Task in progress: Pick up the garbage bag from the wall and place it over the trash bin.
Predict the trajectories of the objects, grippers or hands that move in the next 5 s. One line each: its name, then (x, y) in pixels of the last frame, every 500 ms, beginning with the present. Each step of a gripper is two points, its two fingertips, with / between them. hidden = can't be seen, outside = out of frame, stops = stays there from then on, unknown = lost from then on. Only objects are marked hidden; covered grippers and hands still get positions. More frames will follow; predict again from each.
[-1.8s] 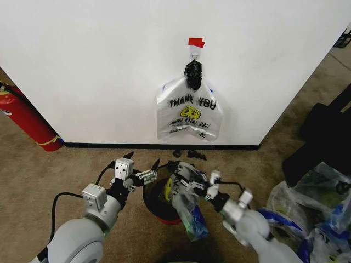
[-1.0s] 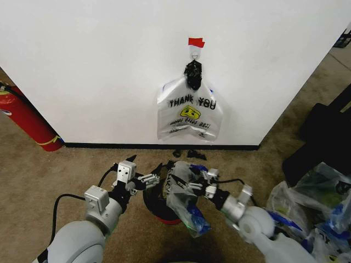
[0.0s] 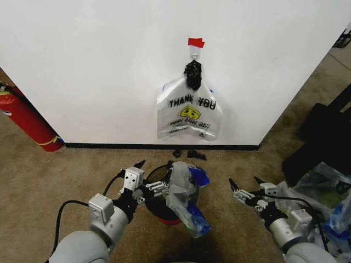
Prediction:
translucent garbage bag with blue handles: (185, 196) (185, 196) (185, 196) (186, 197) (186, 197) (185, 195) (185, 189) (190, 182) (193, 181) stops
black and red trash bin: (171, 195) (171, 195) (171, 195) (172, 195) (172, 195) (170, 193) (172, 183) (177, 175) (178, 173) stops
robot's left gripper: (145, 162)/(170, 170) (146, 161)/(171, 170) (146, 161)/(171, 170) (146, 161)/(171, 170) (147, 161)/(171, 170) (146, 162)/(170, 171) (157, 165)/(180, 179) (184, 154)/(208, 171) (193, 153)/(214, 174) (195, 158)/(205, 169) (194, 161)/(194, 161)
robot's right gripper: (253, 178)/(232, 180) (218, 190)/(199, 186) (209, 194)/(191, 189) (200, 190)/(184, 184) (194, 191)/(187, 189) (189, 187)/(189, 187) (190, 183)/(190, 183) (197, 174)/(197, 174) (199, 172)/(199, 172) stops

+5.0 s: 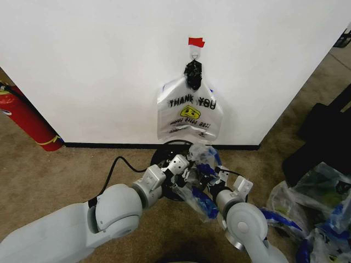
translucent garbage bag with blue handles: (194, 179) (188, 172) (185, 174) (185, 173) (190, 166) (190, 166) (188, 161) stops
black and red trash bin: (180, 171) (180, 172) (182, 171) (184, 169) (192, 162) (192, 162) (190, 158) stops
robot's left gripper: (194, 161)/(194, 161) (166, 141)/(166, 141) (144, 148)/(144, 148) (146, 149)/(155, 155) (143, 167)/(165, 173) (164, 180)/(185, 183) (180, 188)/(202, 193) (185, 188)/(197, 190) (174, 182)/(181, 184) (172, 185)/(193, 191) (175, 180)/(193, 184)
robot's right gripper: (201, 171)/(201, 171) (202, 171)/(202, 171) (202, 172)/(202, 172) (206, 170)/(206, 170) (214, 165)/(214, 165) (214, 166)/(214, 166) (211, 163)/(210, 162) stops

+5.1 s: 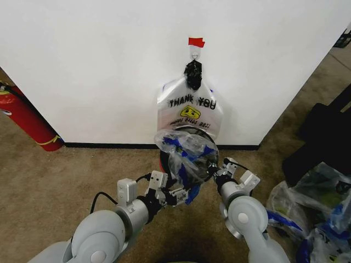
translucent garbage bag with blue handles: (186, 161) (188, 160) (188, 165) (188, 171) (191, 168) (197, 165) stops
black and red trash bin: (188, 157) (190, 156) (191, 159) (192, 163) (196, 161) (202, 158) stops
robot's left gripper: (177, 181)/(192, 184) (178, 185)/(181, 186) (166, 185)/(166, 185) (158, 178)/(158, 178) (152, 177)/(158, 178) (140, 174)/(160, 182) (168, 150)/(189, 171) (193, 158)/(209, 180) (208, 164)/(219, 178) (200, 161)/(208, 172) (201, 166)/(201, 166)
robot's right gripper: (209, 160)/(209, 160) (211, 159)/(211, 159) (212, 159)/(212, 159) (211, 167)/(211, 167) (215, 165)/(215, 165) (222, 162)/(222, 162) stops

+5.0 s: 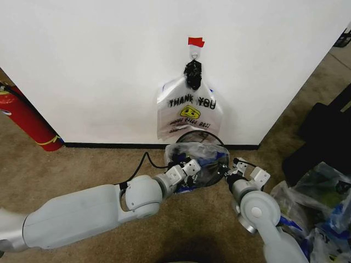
translucent garbage bag with blue handles: (195, 166) (193, 167) (188, 167) (188, 170) (188, 170) (188, 168) (189, 166) (194, 164) (197, 163) stops
black and red trash bin: (199, 159) (197, 160) (191, 168) (188, 175) (188, 175) (188, 171) (191, 167) (194, 165) stops
robot's left gripper: (201, 166)/(201, 166) (197, 147)/(197, 147) (192, 119)/(192, 119) (196, 121)/(196, 121) (190, 117)/(190, 117) (177, 123)/(177, 123) (164, 121)/(172, 127) (157, 123)/(178, 138) (186, 146)/(204, 167) (188, 151)/(196, 161) (185, 155)/(185, 155)
robot's right gripper: (220, 162)/(220, 162) (219, 163)/(219, 163) (213, 167)/(213, 167) (209, 167)/(209, 167) (210, 165)/(210, 165) (211, 160)/(211, 160) (214, 162)/(214, 162) (217, 167)/(217, 167) stops

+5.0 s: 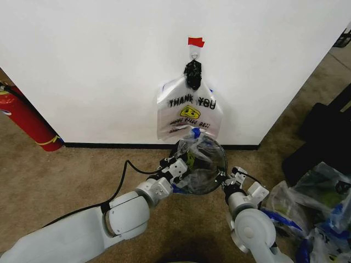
translucent garbage bag with blue handles: (196, 163) (190, 162) (186, 161) (186, 161) (192, 159) (193, 159) (193, 158) (195, 157) (197, 156) (194, 156) (194, 155)
black and red trash bin: (196, 163) (195, 163) (192, 162) (192, 160) (199, 158) (201, 157) (201, 156) (203, 156) (205, 155) (200, 154) (199, 154)
robot's left gripper: (185, 155)/(185, 155) (168, 139)/(168, 139) (157, 143)/(157, 143) (146, 138)/(150, 140) (130, 139)/(147, 146) (129, 146)/(149, 158) (121, 142)/(141, 154) (140, 149)/(160, 158) (143, 137)/(165, 145) (173, 151)/(183, 156) (198, 160)/(198, 160)
robot's right gripper: (219, 167)/(219, 167) (218, 168)/(217, 168) (213, 165)/(213, 165) (213, 165)/(213, 165) (223, 163)/(223, 163) (223, 164)/(223, 164) (224, 163)/(224, 163) (226, 162)/(226, 162) (227, 161)/(227, 161) (223, 159)/(223, 159) (221, 159)/(221, 159)

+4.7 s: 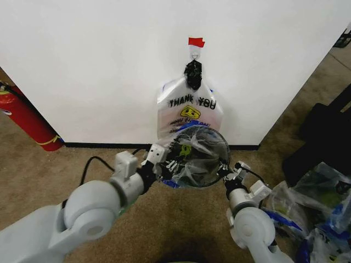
translucent garbage bag with blue handles: (192, 155) (195, 154) (197, 154) (199, 153) (199, 154) (198, 156) (201, 154) stops
black and red trash bin: (197, 154) (199, 153) (202, 152) (203, 151) (203, 153) (202, 154) (205, 153) stops
robot's left gripper: (179, 153)/(183, 156) (196, 156)/(196, 156) (213, 154)/(213, 154) (206, 156)/(206, 156) (197, 155)/(197, 155) (197, 154)/(197, 154) (206, 157)/(206, 157) (210, 163)/(210, 163) (207, 162)/(207, 162) (209, 160)/(209, 160) (213, 144)/(213, 144)
robot's right gripper: (221, 159)/(221, 159) (223, 158)/(223, 158) (228, 157)/(228, 157) (228, 156)/(228, 156) (227, 156)/(227, 156) (226, 157)/(226, 157) (232, 152)/(232, 152) (232, 151)/(232, 151) (230, 151)/(230, 151) (231, 153)/(231, 153) (231, 154)/(231, 154)

